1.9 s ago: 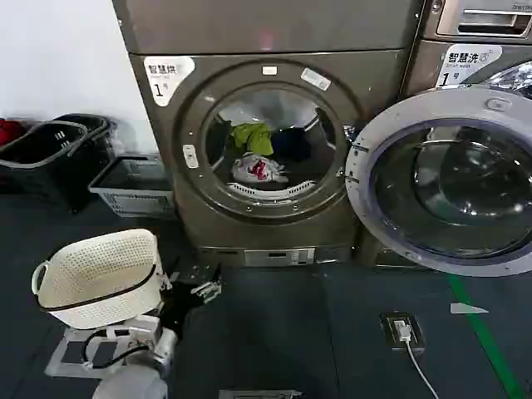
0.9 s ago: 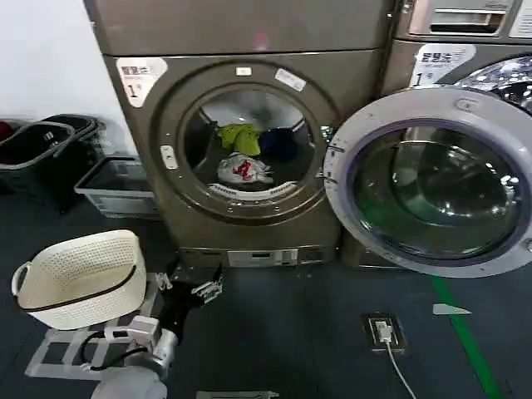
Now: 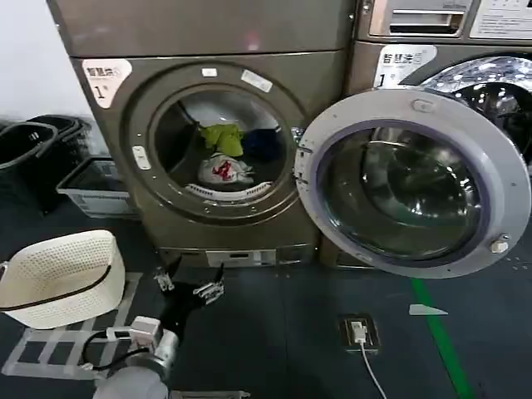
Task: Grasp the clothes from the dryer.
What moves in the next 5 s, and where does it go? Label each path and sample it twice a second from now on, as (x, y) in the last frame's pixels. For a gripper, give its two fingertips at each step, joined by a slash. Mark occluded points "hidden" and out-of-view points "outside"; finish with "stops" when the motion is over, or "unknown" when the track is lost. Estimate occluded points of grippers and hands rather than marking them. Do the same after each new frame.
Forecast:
white garment with red print: (224, 170) (225, 171) (225, 176) (223, 182) (224, 190) (223, 199) (222, 208) (220, 219) (218, 228) (214, 239) (214, 243)
black robot gripper: (181, 254)/(223, 262) (183, 253)/(224, 260) (182, 249)/(224, 257) (181, 247)/(223, 255) (181, 248)/(224, 255) (180, 248)/(224, 255) (180, 248)/(224, 256) (180, 247)/(223, 255) (179, 248)/(223, 255) (179, 246)/(222, 253) (180, 236)/(221, 243)

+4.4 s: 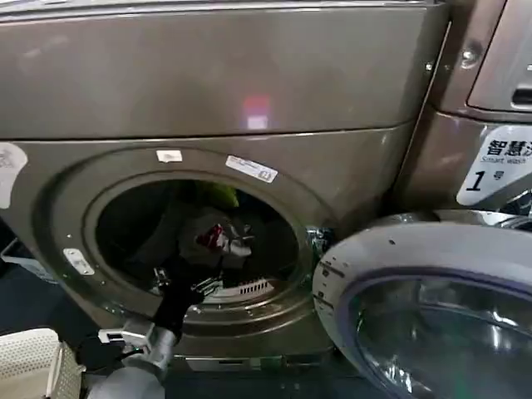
white garment with red print: (214, 239) (214, 242) (214, 246) (214, 250) (214, 250) (214, 250) (214, 250) (214, 250) (211, 252) (209, 253) (216, 251)
black robot gripper: (179, 248)/(222, 255) (180, 238)/(221, 245) (180, 229)/(220, 235) (181, 219)/(219, 224) (196, 208)/(229, 213) (200, 218)/(233, 223) (201, 229)/(233, 235) (201, 236)/(232, 242) (205, 242)/(210, 244) (202, 243)/(208, 245) (209, 240)/(215, 241)

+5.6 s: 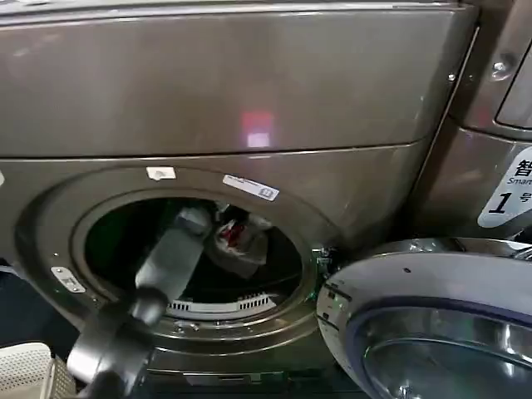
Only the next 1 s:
white garment with red print: (236, 244) (238, 239) (241, 234)

